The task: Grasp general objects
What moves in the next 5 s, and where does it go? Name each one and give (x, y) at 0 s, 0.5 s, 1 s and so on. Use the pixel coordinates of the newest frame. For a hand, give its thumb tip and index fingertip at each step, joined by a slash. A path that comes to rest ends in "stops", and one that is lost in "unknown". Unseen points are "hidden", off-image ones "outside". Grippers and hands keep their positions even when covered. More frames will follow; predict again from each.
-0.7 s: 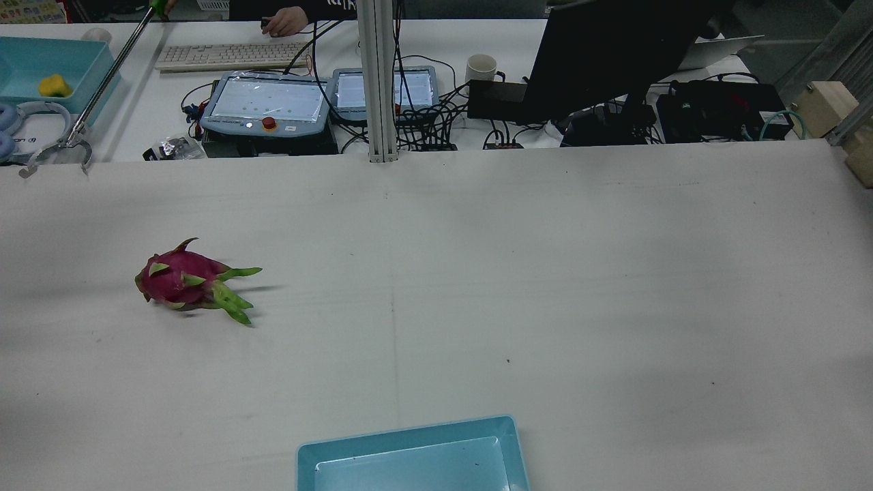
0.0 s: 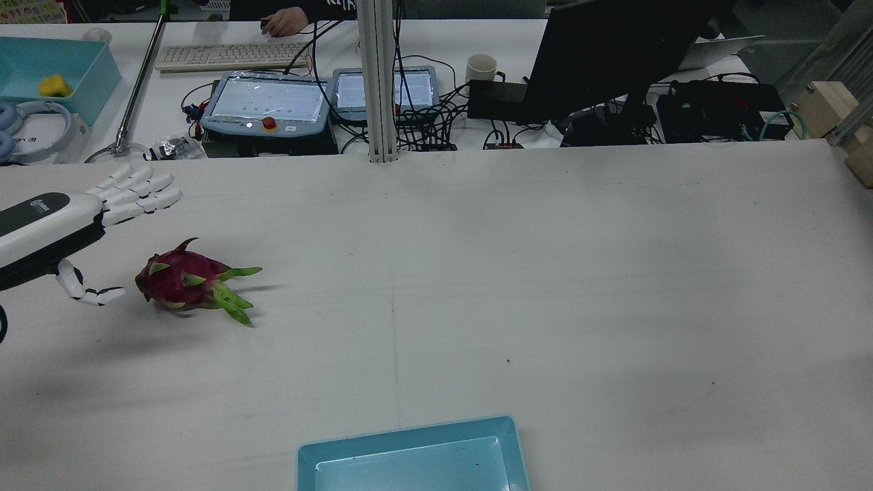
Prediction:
pink dragon fruit: (190, 281) (190, 281) (190, 281) (191, 281) (190, 283) (188, 285) (187, 285) (184, 288) (179, 294) (182, 291) (210, 278)
white five-fingered robot hand: (123, 289)/(181, 194) (185, 310)/(247, 215) (202, 316)/(266, 225) (186, 311)/(249, 225) (185, 309)/(240, 225) (190, 312)/(237, 228) (193, 312)/(235, 230) (196, 316)/(230, 242) (199, 329)/(216, 265) (211, 319)/(212, 269) (250, 274)/(237, 252)

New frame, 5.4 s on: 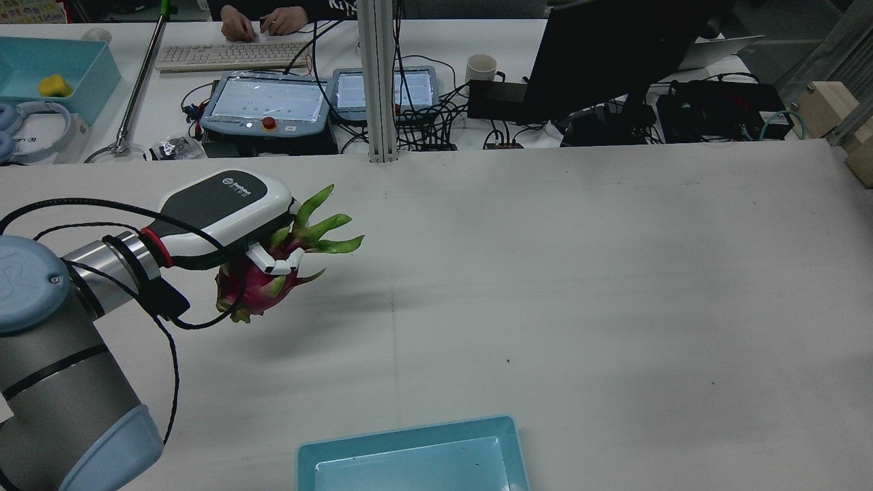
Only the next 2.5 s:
pink dragon fruit: (269, 267) (333, 336) (397, 405) (423, 462) (449, 485) (446, 486)
white five-fingered robot hand: (300, 252)/(284, 236) (373, 333)/(367, 307) (445, 413)/(449, 379) (440, 474)/(470, 422) (415, 484)/(498, 396) (426, 469)/(491, 349)

